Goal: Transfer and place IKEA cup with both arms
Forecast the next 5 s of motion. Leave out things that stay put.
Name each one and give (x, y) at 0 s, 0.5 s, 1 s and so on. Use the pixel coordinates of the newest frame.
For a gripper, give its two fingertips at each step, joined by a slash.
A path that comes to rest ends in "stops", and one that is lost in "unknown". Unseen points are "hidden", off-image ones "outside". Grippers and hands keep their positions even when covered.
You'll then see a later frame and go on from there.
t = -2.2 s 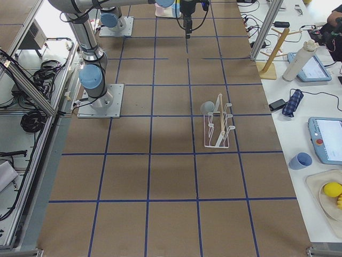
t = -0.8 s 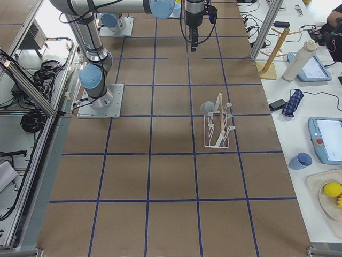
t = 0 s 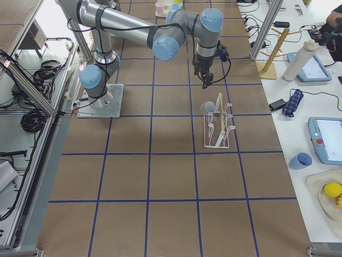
grey cup: (207, 108) (207, 108) (207, 108) (207, 108) (207, 108) (207, 108) (208, 104) (209, 100) (205, 89) (196, 71) hidden
robot's right gripper: (197, 76)/(205, 88) (201, 89)/(210, 101) (204, 97)/(213, 109) (206, 99)/(215, 111) (206, 101)/(215, 112) (206, 102)/(214, 113) (207, 103)/(214, 112) (208, 99)/(215, 108) (204, 85)/(211, 94) (195, 65)/(202, 75) (188, 43)/(192, 55)

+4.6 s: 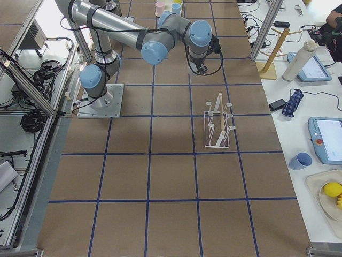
robot's left gripper: outside outside outside (175, 1)/outside (173, 6)/outside (170, 7)/outside (172, 6)/outside (174, 7)/outside (174, 5)/outside (176, 2)/outside (176, 0)/outside
robot's right gripper: (193, 62)/(200, 72) (187, 40)/(191, 52) (183, 23)/(183, 35) (180, 7)/(178, 19) outside/(177, 7) outside/(177, 4) outside/(177, 6) outside/(176, 6) outside/(175, 6) outside/(175, 6) outside/(176, 9)

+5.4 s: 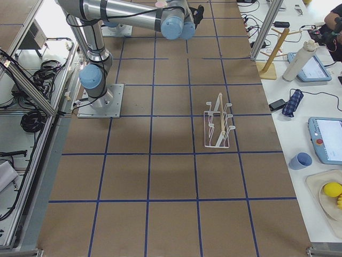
robot's left gripper: outside outside (172, 0)/outside outside outside outside outside outside outside stops
robot's right gripper: outside/(179, 7) outside/(183, 10) outside/(176, 15) (175, 5)/(172, 22) (175, 22)/(173, 39) (180, 40)/(179, 54) (184, 40)/(184, 52) (186, 30)/(187, 41) (188, 29)/(190, 39) (184, 32)/(185, 42) (184, 28)/(185, 39)

